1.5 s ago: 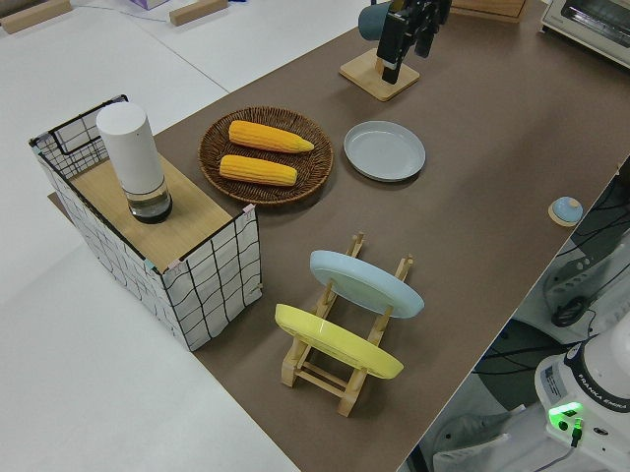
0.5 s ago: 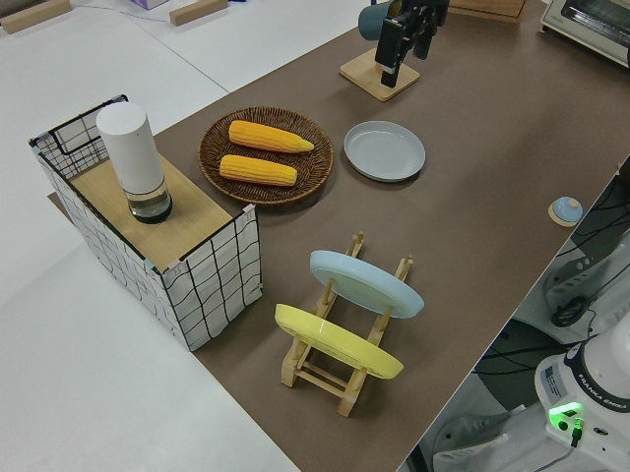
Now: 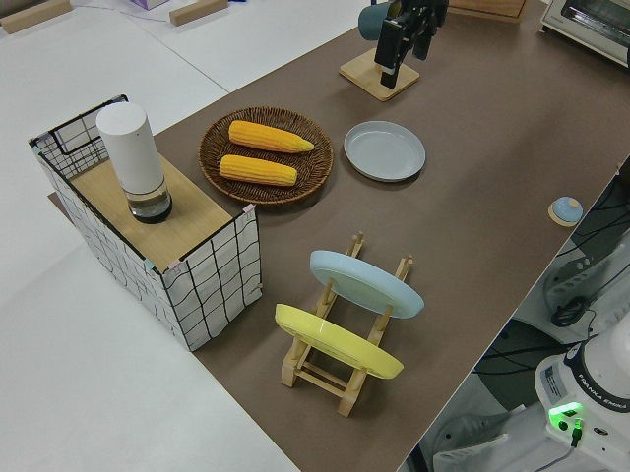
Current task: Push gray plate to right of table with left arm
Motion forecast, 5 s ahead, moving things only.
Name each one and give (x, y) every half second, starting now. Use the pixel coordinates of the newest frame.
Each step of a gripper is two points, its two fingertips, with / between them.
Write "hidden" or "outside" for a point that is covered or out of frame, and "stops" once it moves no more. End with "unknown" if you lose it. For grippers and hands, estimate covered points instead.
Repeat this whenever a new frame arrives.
black robot gripper: (387, 86)/(419, 58) (389, 99)/(417, 70) (390, 113)/(415, 82) (392, 128)/(413, 95) (388, 160)/(404, 127) (386, 176)/(401, 142) (384, 185)/(399, 152) (385, 184)/(396, 162) (387, 184)/(393, 171) (387, 181)/(391, 174) (390, 176)/(393, 172)

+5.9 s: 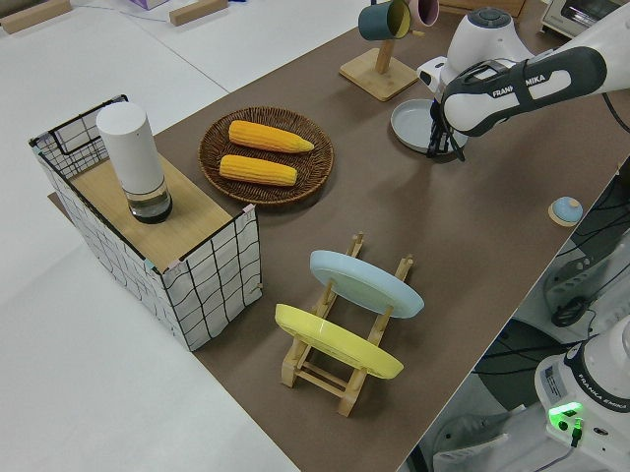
gray plate: (429, 127) (448, 113) (466, 99) (482, 88) (493, 84) (502, 80) stops
black robot gripper: (431, 156)/(434, 151) (451, 141)/(454, 136) (470, 126)/(473, 121) (487, 114)/(490, 110) (497, 110)/(500, 105) (505, 106)/(507, 100) (503, 105)/(504, 92) (502, 105)/(501, 85) (496, 97)/(495, 73) (483, 78)/(485, 56) (466, 67)/(473, 46)

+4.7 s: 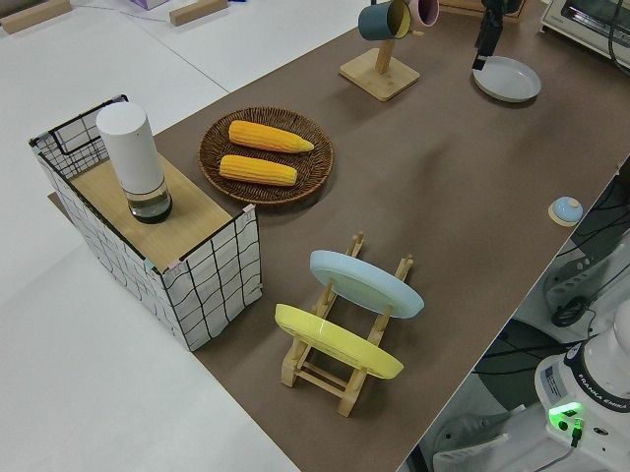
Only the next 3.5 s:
black robot gripper: (477, 69)/(480, 47) (457, 65)/(467, 45) (427, 78)/(444, 56) (395, 96)/(418, 71) (368, 111)/(397, 85) (371, 107)/(403, 84) (378, 112)/(412, 89) (384, 118)/(417, 94)

